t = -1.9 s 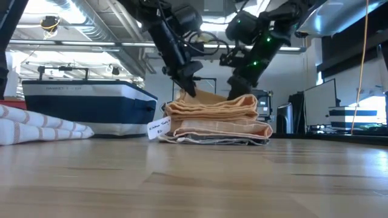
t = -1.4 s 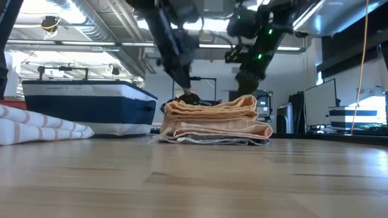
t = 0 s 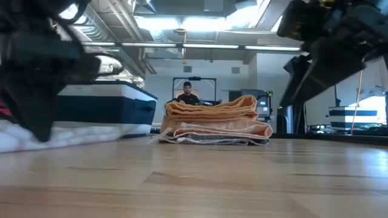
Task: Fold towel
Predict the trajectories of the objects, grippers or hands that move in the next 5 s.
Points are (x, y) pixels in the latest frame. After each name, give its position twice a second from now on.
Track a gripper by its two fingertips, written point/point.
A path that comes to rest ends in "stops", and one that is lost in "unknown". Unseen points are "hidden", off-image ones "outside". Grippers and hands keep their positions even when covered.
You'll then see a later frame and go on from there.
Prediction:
white striped towel: (39, 135) (76, 143) (76, 143) (89, 144) (111, 145) (141, 137) (155, 138) (166, 143) (189, 160) (221, 125) (228, 98)
robot's left gripper: (33, 147)/(38, 145) (76, 127)/(73, 111) (66, 109)/(66, 113) (72, 122)/(71, 101) (139, 106)/(142, 102) (137, 143)/(131, 141) (126, 153)/(125, 152) (126, 153)/(125, 153) (145, 137)/(145, 137) (189, 72)/(189, 72) (192, 56)/(192, 55)
robot's right gripper: (293, 92)/(281, 97) (281, 66)/(270, 79) (249, 92)/(236, 90) (250, 107)/(236, 104) (219, 107)/(217, 110) (230, 132)/(225, 128) (212, 92)/(216, 101) (215, 153)/(218, 156) (232, 141)/(231, 141) (242, 65)/(242, 65) (232, 38)/(233, 38)

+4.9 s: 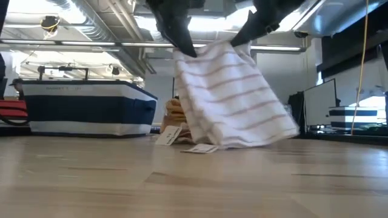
white striped towel: (229, 101) (221, 87) (215, 76) (206, 92) (204, 99) (203, 102) stops
robot's left gripper: (194, 57)/(194, 57) (190, 38)/(190, 38) (186, 35)/(187, 35) (186, 62)/(186, 62) (187, 83)/(187, 83) (185, 79)/(189, 79) (181, 29)/(181, 25) (146, 23)/(145, 22) (118, 31)/(118, 31) (100, 36)/(100, 36) (98, 51)/(98, 51)
robot's right gripper: (233, 37)/(233, 37) (233, 31)/(233, 31) (233, 28)/(234, 28) (229, 67)/(229, 67) (227, 88)/(228, 88) (233, 85)/(236, 82) (257, 29)/(256, 36) (290, 19)/(288, 22) (299, 31)/(299, 32) (307, 44)/(306, 44) (307, 49)/(307, 50)

